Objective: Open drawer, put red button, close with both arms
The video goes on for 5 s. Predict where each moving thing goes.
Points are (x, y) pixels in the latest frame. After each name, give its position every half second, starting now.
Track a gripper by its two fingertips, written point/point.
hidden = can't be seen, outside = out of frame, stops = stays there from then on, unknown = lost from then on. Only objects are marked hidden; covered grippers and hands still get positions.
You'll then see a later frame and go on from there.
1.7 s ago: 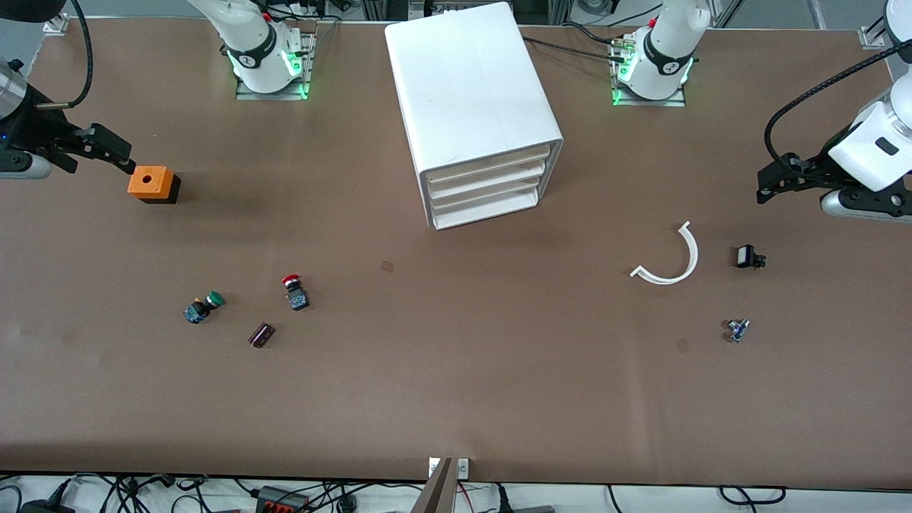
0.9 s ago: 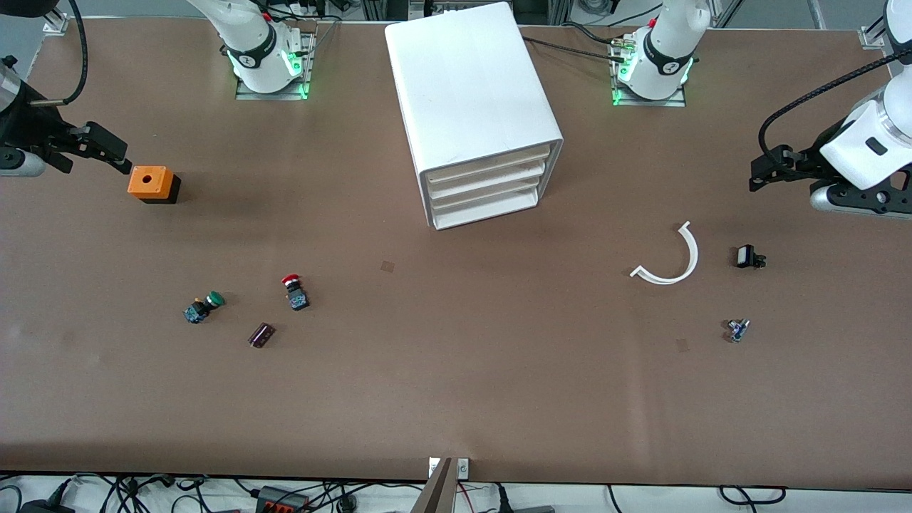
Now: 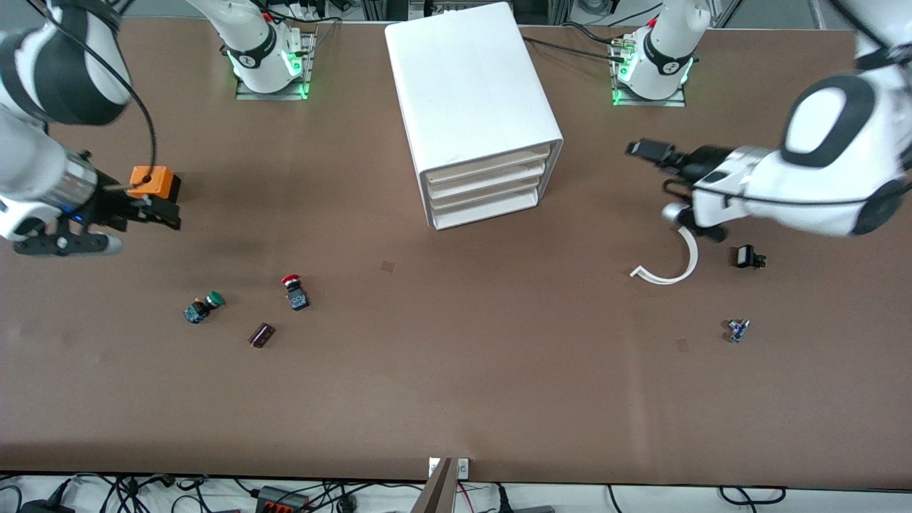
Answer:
red push button: (295, 292) (295, 292) (295, 292) (295, 292) (295, 292) (295, 292) (295, 292) (295, 294) (362, 266) (435, 225) (503, 185)
white drawer: (480, 124) (480, 124) (480, 124) (480, 124) (485, 146) (490, 174) (496, 201) stops
robot's left gripper: (631, 147)/(662, 164) (535, 190)/(552, 210) (513, 171)/(525, 193) (510, 172)/(518, 188) (509, 177)/(511, 180) (527, 224)/(528, 228) (540, 242)/(544, 256) (588, 224)/(607, 239) (686, 229)/(733, 239) (734, 231)/(790, 239) (733, 229)/(788, 237)
robot's right gripper: (125, 225)/(174, 224) (210, 274)/(254, 268) (251, 293)/(290, 282) (274, 295)/(310, 280) (279, 296)/(314, 281) (278, 296)/(311, 282) (288, 292)/(303, 286) (283, 310)/(299, 302) (338, 300)/(355, 289) (432, 251)/(449, 239) (473, 225)/(490, 215)

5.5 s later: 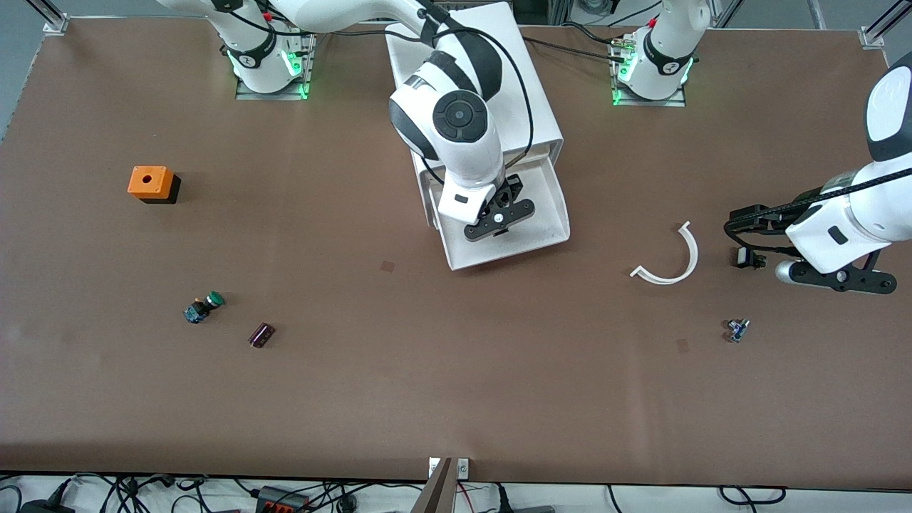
red push button: (510, 185) (510, 192) hidden hidden (493, 219) stops
robot's left gripper: (732, 229)/(787, 237) (732, 229)/(787, 236) (732, 229)/(787, 236) (716, 228)/(771, 232) (720, 229)/(775, 232) (720, 229)/(774, 232) (699, 250)/(752, 254) (636, 289)/(682, 289) (607, 304)/(652, 305) (574, 310)/(617, 312) (525, 286)/(564, 279)
robot's right gripper: (481, 218)/(498, 210) (480, 219)/(497, 212) (472, 224)/(509, 209) (418, 263)/(465, 253) (295, 296)/(343, 293) (202, 302)/(252, 299) (134, 281)/(186, 282) (84, 259)/(137, 262) (51, 235)/(108, 236) (58, 221)/(114, 222) (63, 200)/(118, 202)

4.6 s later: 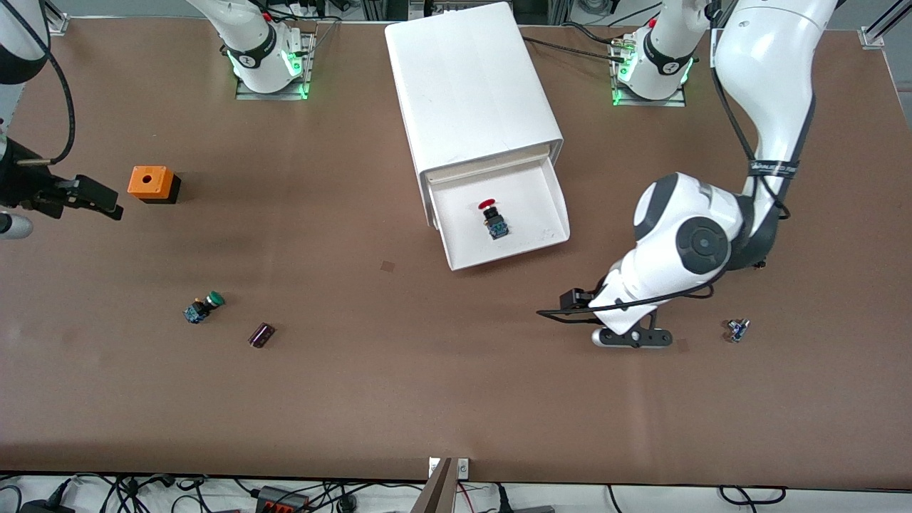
red push button: (493, 219) (493, 219) (485, 196) hidden hidden hidden hidden hidden hidden hidden hidden
white drawer: (497, 207) (497, 207) (491, 180) (482, 133) (480, 124) stops
robot's left gripper: (564, 310)/(606, 311) (512, 274)/(551, 267) (492, 238)/(531, 233) (477, 201)/(515, 196) (478, 196)/(517, 191) (481, 200)/(520, 194) (499, 217)/(540, 213) (552, 250)/(597, 245) (608, 270)/(655, 268) (629, 275)/(676, 275) (629, 275)/(676, 275)
robot's right gripper: (63, 213)/(118, 214) (64, 199)/(119, 201) (66, 196)/(121, 198) stops

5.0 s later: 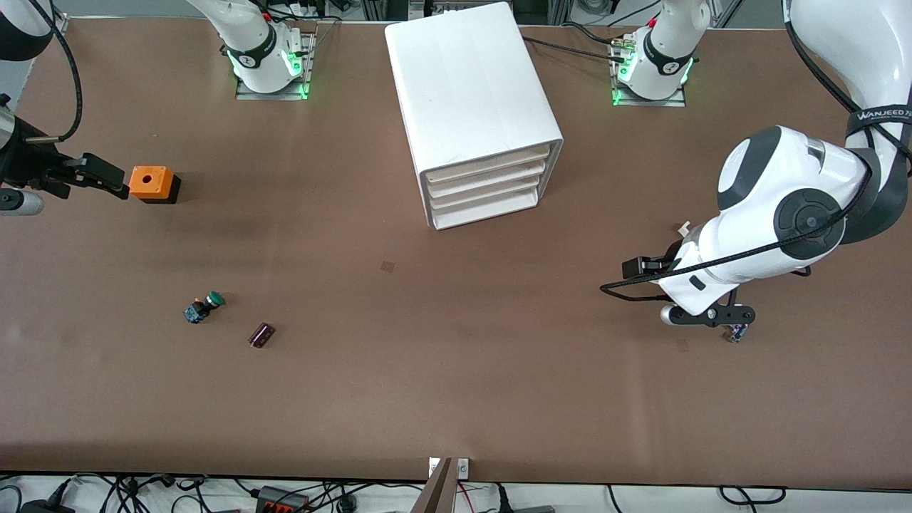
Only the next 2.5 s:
robot's left gripper: (629, 275)/(676, 275) (637, 278)/(684, 276) (692, 267)/(743, 271) (728, 221)/(781, 229) (747, 197)/(800, 210) (755, 192)/(811, 206)

